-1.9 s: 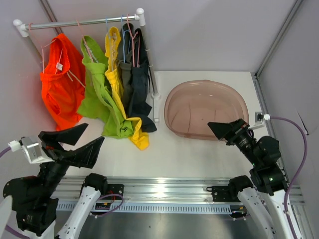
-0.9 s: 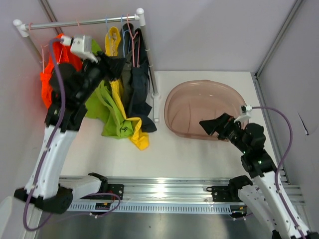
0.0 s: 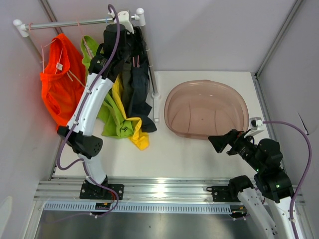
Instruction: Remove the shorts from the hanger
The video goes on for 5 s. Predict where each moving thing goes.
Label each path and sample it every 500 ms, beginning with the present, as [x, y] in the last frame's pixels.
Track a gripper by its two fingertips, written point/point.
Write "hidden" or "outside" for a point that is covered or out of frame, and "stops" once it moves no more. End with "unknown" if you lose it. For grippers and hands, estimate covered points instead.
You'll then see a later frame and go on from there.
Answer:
dark navy shorts: [141, 87] [141, 87] [141, 87] [138, 81] [137, 79] [136, 81] [132, 85] [130, 92] [132, 101] [139, 110] [191, 85]
yellow shorts: [122, 95] [122, 95] [122, 95] [122, 95] [121, 95] [120, 96] [117, 97] stops
pink wire hanger: [135, 44] [135, 44] [135, 44] [130, 38] [126, 39] [123, 47] [115, 57] [110, 65] [114, 76] [118, 97] [117, 113]
robot's left gripper: [134, 45]/[145, 44] [129, 48]/[142, 48] [133, 53]/[138, 52] [133, 48]/[133, 48] [126, 47]/[126, 47] [126, 55]/[126, 55] [120, 66]/[120, 66] [112, 68]/[112, 68] [115, 68]/[115, 68] [122, 94]/[122, 94] [117, 117]/[117, 117]
robot's right gripper: [209, 136]/[223, 136] [209, 136]/[223, 136] [209, 136]/[223, 136] [209, 136]/[223, 136] [192, 122]/[205, 121] [131, 125]/[150, 114] [122, 125]/[143, 116] [126, 129]/[126, 129] [133, 158]/[133, 158] [143, 100]/[143, 100] [209, 7]/[209, 7]

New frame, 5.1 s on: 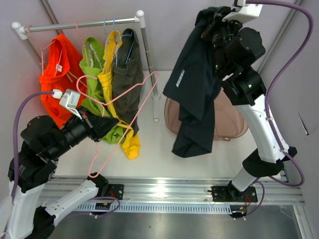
dark navy shorts: [197, 82] [202, 94] [208, 85] [207, 106] [207, 113] stops
pink wire hanger: [117, 115] [118, 117] [118, 110] [123, 83] [123, 62] [132, 54] [137, 55] stops
robot's left gripper: [118, 118]/[119, 118] [121, 121]/[121, 121] [119, 113]/[119, 113] [120, 84]/[120, 84] [122, 56]/[122, 56] [135, 50]/[135, 50] [128, 53]/[146, 54] [103, 44]/[124, 43] [112, 55]/[128, 54] [120, 54]/[125, 54] [121, 52]/[121, 52]
robot's right gripper: [211, 11]/[211, 11] [208, 45]/[208, 45] [224, 64]/[224, 64] [199, 110]/[215, 114] [183, 136]/[199, 136] [184, 140]/[201, 140] [184, 142]/[200, 141] [182, 146]/[199, 144] [184, 146]/[200, 145] stops

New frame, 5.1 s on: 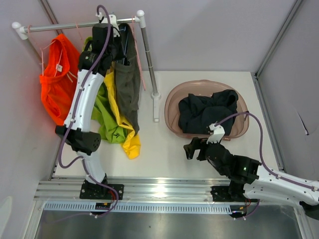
olive shorts: [127, 78] [118, 86] [118, 90] [113, 98] [122, 123] [129, 135] [137, 129] [159, 108] [200, 82] [208, 104] [206, 109]
yellow shorts: [117, 97] [109, 101] [110, 100] [116, 96] [116, 94] [116, 94] [116, 94] [117, 94] stops
blue wire hanger: [122, 41] [105, 50] [103, 60] [96, 72] [100, 89] [103, 107] [102, 132] [100, 142] [98, 142] [101, 122] [107, 84]
robot's left gripper: [119, 51]/[119, 51] [103, 57]/[103, 57] [103, 68]/[103, 68] [96, 78]/[96, 78] [101, 89]/[101, 89] [107, 99]/[107, 99] [103, 132]/[103, 132] [101, 143]/[101, 143] [100, 144]/[100, 144] [99, 124]/[99, 124] [107, 78]/[107, 78]
robot's right gripper: [185, 146]/[201, 144] [140, 133]/[159, 123] [93, 143]/[113, 127] [103, 132]/[106, 130] [113, 178]/[114, 178] [121, 170]/[122, 170] [134, 108]/[134, 107] [172, 43]/[172, 43] [217, 18]/[218, 18] [201, 92]/[201, 92] [199, 123]/[216, 127]

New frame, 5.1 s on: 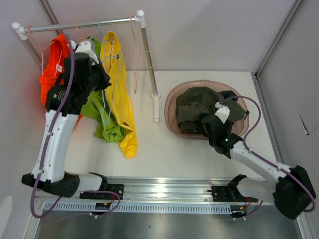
yellow shorts: [119, 94] [119, 94] [120, 93] [120, 93] [120, 93] [120, 93] [120, 92] [116, 93] [112, 95] [108, 97] [118, 112]
pink wire hanger: [136, 56] [135, 56] [143, 52] [140, 53] [140, 52] [141, 53] [141, 53] [139, 55] [137, 56] stops
blue wire hanger: [107, 80] [116, 55] [130, 50] [132, 52] [135, 52] [134, 53] [135, 53] [133, 55] [130, 56] [128, 56] [127, 56]
blue wire hanger: [107, 49] hidden [107, 49] [107, 49] [107, 49] hidden hidden hidden [97, 57] [88, 67] [95, 84]
robot's left gripper: [108, 77]/[108, 77] [119, 47]/[119, 47] [134, 46]/[134, 46] [126, 50]/[137, 50] [92, 43]/[108, 41] [105, 60]/[118, 58] [110, 57]/[110, 57] [104, 49]/[104, 49] [101, 65]/[101, 65] [94, 74]/[94, 74] [97, 81]/[97, 81]
robot's right gripper: [199, 124]/[216, 129] [198, 132]/[215, 136] [198, 136]/[215, 139] [196, 140]/[213, 143] [193, 143]/[210, 145] [195, 145]/[213, 147] [198, 145]/[216, 147] [161, 131]/[179, 123] [99, 135]/[117, 118] [103, 126]/[103, 126] [118, 169]/[118, 169]

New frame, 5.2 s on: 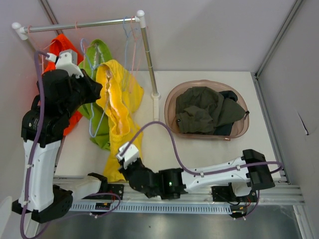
dark navy shorts: [207, 113] [207, 113] [207, 113] [207, 113] [207, 113] [205, 120] [204, 123] stops
olive shorts: [206, 110] [206, 110] [206, 110] [206, 110] [206, 110] [205, 118] [204, 122] stops
yellow shorts: [121, 117] [130, 125] [158, 106] [184, 100] [203, 109] [200, 118] [199, 122] stops
lime green shorts: [98, 97] [99, 95] [98, 96] [99, 96] [102, 94] stops
pink wire hanger: [135, 56] [138, 56] [140, 53] [140, 51] [141, 51] [141, 53] [137, 52] [137, 52] [138, 54] [138, 55] [136, 55]
blue wire hanger: [127, 56] [130, 56] [133, 53] [134, 51] [135, 50] [134, 52] [131, 52] [130, 52] [129, 53] stops
blue wire hanger: [97, 90] [88, 110] [89, 114] [94, 104] [97, 88] [107, 56] [113, 50] [114, 51] [113, 53] [112, 54] [112, 55]
translucent pink basin: [206, 110] [206, 110] [206, 110] [206, 110] [206, 110] [204, 118] [203, 121] stops
robot's left gripper: [100, 85]/[100, 85] [91, 115]/[91, 115] [90, 112]/[90, 112] [91, 112]/[91, 112] [96, 89]/[96, 89] [108, 51]/[108, 51] [115, 50]/[115, 50] [108, 56]/[122, 53] [84, 52]/[101, 48] [76, 54]/[88, 50] [88, 53]/[88, 53]
robot's right gripper: [119, 156]/[119, 156] [124, 94]/[124, 94] [159, 69]/[159, 69] [215, 26]/[215, 26] [194, 109]/[210, 110] [182, 137]/[198, 136] [184, 141]/[201, 141] [185, 143]/[201, 142] [184, 147]/[201, 145] [181, 151]/[199, 148] [183, 151]/[200, 149]

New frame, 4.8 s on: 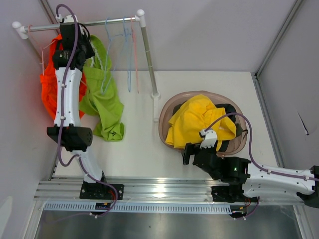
lime green shorts: [102, 92] [102, 92] [95, 97] [98, 116] [97, 114] [105, 126] [110, 132] [116, 133] [126, 133] [194, 93] [198, 107]
blue wire hanger: [111, 55] [114, 56] [117, 55] [115, 55] [115, 55] [114, 55] [115, 55] [114, 55] [115, 55] [117, 55] [117, 53]
pink wire hanger: hidden hidden [70, 55] [79, 75] [78, 77] [79, 83] [81, 88] [89, 122] [80, 122] [84, 129] [87, 102]
robot's left gripper: [82, 53]/[89, 51] [88, 53]/[88, 53] [72, 54]/[72, 54] [85, 77]/[85, 77] [81, 79]/[81, 79] [82, 73]/[82, 73] [88, 78]/[88, 78] [89, 110]/[89, 110] [79, 113]/[79, 113] [83, 118]/[83, 118] [85, 103]/[85, 103]
robot's right gripper: [183, 151]/[200, 149] [181, 151]/[199, 147] [146, 143]/[166, 131] [82, 145]/[104, 129] [100, 144]/[102, 143] [113, 172]/[113, 172] [120, 173]/[120, 173] [118, 103]/[118, 103] [131, 100]/[131, 100] [206, 30]/[206, 30] [206, 88]/[206, 88]

